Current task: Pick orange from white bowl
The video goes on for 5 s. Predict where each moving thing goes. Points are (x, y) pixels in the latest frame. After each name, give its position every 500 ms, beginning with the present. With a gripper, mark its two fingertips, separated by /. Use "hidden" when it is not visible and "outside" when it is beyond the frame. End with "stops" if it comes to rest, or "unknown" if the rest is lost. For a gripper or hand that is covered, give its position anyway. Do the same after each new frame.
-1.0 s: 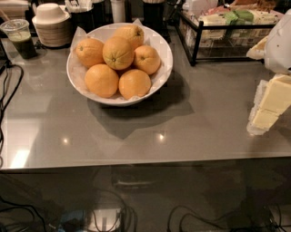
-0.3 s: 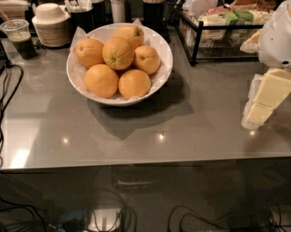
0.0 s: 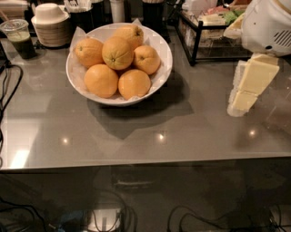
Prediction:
white gripper with cream fingers: (233, 113)/(225, 34) (206, 95)/(194, 17) (177, 81)/(163, 10) (158, 76)/(144, 11) (147, 72)/(135, 9) (138, 70)/(125, 8) (129, 72)/(112, 13) (126, 71)/(101, 17) (126, 71)/(97, 18) (123, 74)/(96, 23) (123, 76)/(95, 27)

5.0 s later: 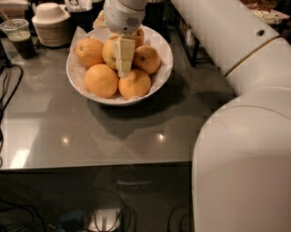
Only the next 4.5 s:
white gripper with cream fingers: (123, 76)/(95, 27) (125, 78)/(98, 30) (125, 78)/(100, 32) (121, 76)/(102, 35) (119, 72)/(103, 37) (119, 70)/(103, 37) (119, 70)/(103, 37) (119, 70)/(103, 37) (119, 69)/(103, 36) (121, 70)/(105, 33)

